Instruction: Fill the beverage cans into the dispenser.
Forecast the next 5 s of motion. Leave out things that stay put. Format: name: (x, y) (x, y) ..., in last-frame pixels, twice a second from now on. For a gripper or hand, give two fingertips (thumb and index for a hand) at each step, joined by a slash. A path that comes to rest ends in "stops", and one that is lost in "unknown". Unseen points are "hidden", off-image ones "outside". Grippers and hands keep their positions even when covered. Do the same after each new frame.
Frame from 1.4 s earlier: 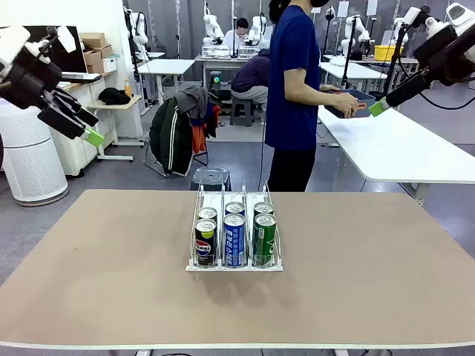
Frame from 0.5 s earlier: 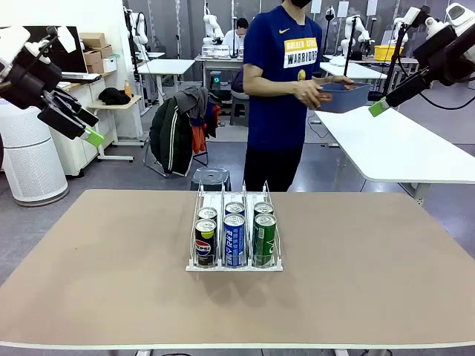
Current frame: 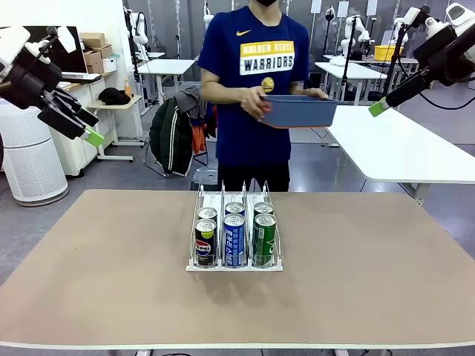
blue plastic bin: (298, 111) (268, 115) (237, 118) (222, 119) (231, 121) (233, 120) (238, 121) stops
hand on the left: (266, 94)/(269, 108) (233, 97)/(233, 110) (201, 99)/(197, 112) (184, 100)/(179, 113) (191, 102)/(187, 116) (193, 101)/(189, 115) (197, 103)/(194, 116) (227, 106)/(221, 114) (233, 106)/(226, 112) stops
hand on the right: (319, 92)/(327, 97) (297, 96)/(303, 104) (275, 101)/(279, 111) (264, 102)/(268, 114) (272, 104)/(278, 116) (272, 103)/(279, 116) (277, 105)/(283, 116) stops

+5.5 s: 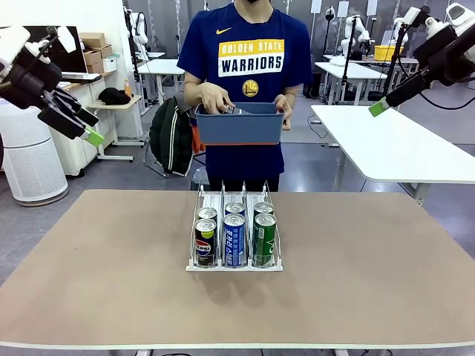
blue plastic bin: (240, 123) (233, 122) (231, 118) (233, 116) (236, 116) (239, 122) (240, 123) (243, 121) (245, 126) (243, 122) (237, 120)
black Pepsi can: (235, 114) hidden hidden hidden hidden (238, 119) hidden (232, 105) (222, 91) (186, 92) (163, 120)
hand on the left: (233, 106)/(225, 111) (217, 88)/(206, 89) (200, 93)/(193, 101) (195, 102)/(190, 115) (198, 101)/(193, 114) (222, 101)/(215, 113) (233, 109)/(223, 114) (233, 99)/(224, 106) (217, 76)/(219, 90) (185, 73)/(174, 89) (170, 107)/(146, 116)
hand on the right: (279, 108)/(284, 119) (273, 106)/(278, 116) (270, 102)/(275, 113) (271, 100)/(277, 112) (275, 99)/(281, 111) (279, 106)/(284, 117) (280, 108)/(285, 118) (283, 108)/(288, 117) (284, 111)/(289, 121) (281, 110)/(287, 119) (275, 108)/(282, 117)

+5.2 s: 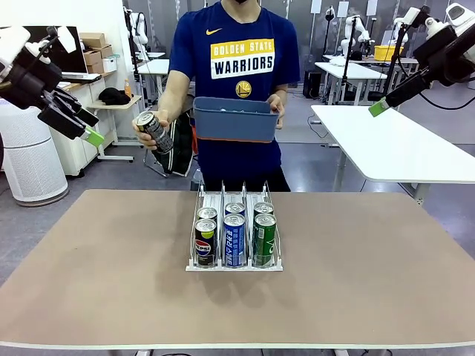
black Pepsi can: (155, 133) (156, 134) (156, 138) (158, 143) (157, 145) (157, 146) (156, 146) (155, 147) (156, 144) stops
left gripper: (100, 143)/(99, 132) (101, 143)/(99, 132) (106, 137)/(104, 128) (120, 127)/(117, 121) (136, 130)/(132, 125) (150, 137)/(146, 131) (157, 142)/(151, 136) (160, 145)/(154, 139) (160, 145)/(155, 141) (159, 143)/(153, 140) (157, 142)/(152, 139)
hand on the left: (166, 124)/(138, 130) (168, 126)/(138, 131) (169, 131)/(138, 136) (172, 135)/(140, 139) (171, 139)/(140, 142) (170, 141)/(138, 144) (169, 141)/(137, 145) (168, 141)/(137, 146) (165, 135)/(137, 142) (163, 133)/(137, 139) (156, 127)/(136, 138)
hand on the right: (273, 108)/(280, 116) (278, 109)/(285, 119) (283, 109)/(289, 120) stops

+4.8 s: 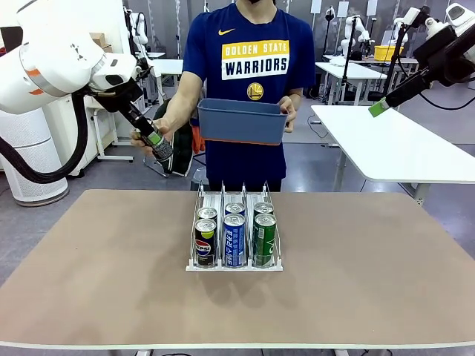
hand on the left: (161, 131)/(137, 138) (147, 120)/(134, 139) (162, 122)/(145, 130) (166, 127)/(146, 133) (158, 131)/(139, 146) (154, 128)/(138, 148) (154, 126)/(138, 148) (153, 125)/(138, 147) (153, 125)/(137, 147) stops

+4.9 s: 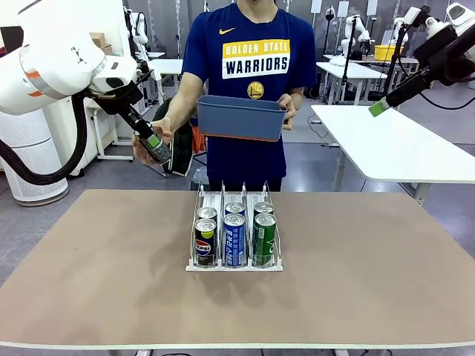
blue plastic bin: (240, 118) (233, 118) (231, 121) (233, 121) (234, 118) (238, 117) stops
black Pepsi can: (154, 144) (154, 144) (154, 144) (154, 144) (154, 144) (154, 144) (154, 144) (154, 147) (158, 159) (163, 189) (166, 215)
left gripper: (156, 145)/(151, 142) (156, 145)/(151, 142) (156, 145)/(151, 142) (156, 145)/(151, 142) (156, 145)/(151, 142) (156, 145)/(151, 142) (156, 145)/(151, 142) (156, 148)/(152, 144) (159, 162)/(157, 155) (160, 193)/(165, 182) (161, 219)/(168, 206)
hand on the left: (151, 123)/(135, 145) (156, 129)/(131, 146) (158, 132)/(128, 146) (156, 132)/(124, 144) (155, 129)/(123, 142) (150, 122)/(130, 139) (183, 123)/(185, 137) (193, 125)/(198, 137) (195, 125)/(199, 136) (197, 124)/(202, 133) (198, 125)/(204, 133)
hand on the right: (281, 105)/(286, 116) (272, 106)/(277, 117) (271, 108)/(275, 119) (272, 107)/(278, 118) (274, 104)/(279, 116) (278, 103)/(283, 115) (277, 104)/(283, 116) (278, 104)/(284, 118) (279, 104)/(286, 120) (279, 103)/(286, 121) (279, 99)/(285, 122)

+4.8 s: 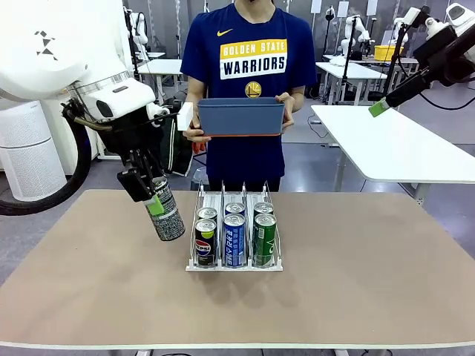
black Pepsi can: (164, 209) (169, 223) (175, 235) (189, 241) (196, 245) (196, 242) (191, 234) (197, 233) (202, 231) (206, 229) (209, 225)
black Pepsi can: (206, 243) (206, 243) (206, 243) (206, 243) (206, 243) (206, 243) (209, 242) (210, 236) (211, 231) (212, 227) hidden
left gripper: (157, 214)/(168, 200) (168, 226)/(167, 213) (180, 237)/(168, 226) (198, 245)/(179, 233) (205, 249)/(186, 238) (204, 245)/(186, 237) (200, 237)/(183, 229) (205, 234)/(188, 226) (210, 232)/(193, 223) (214, 229)/(197, 220) (217, 225)/(201, 217)

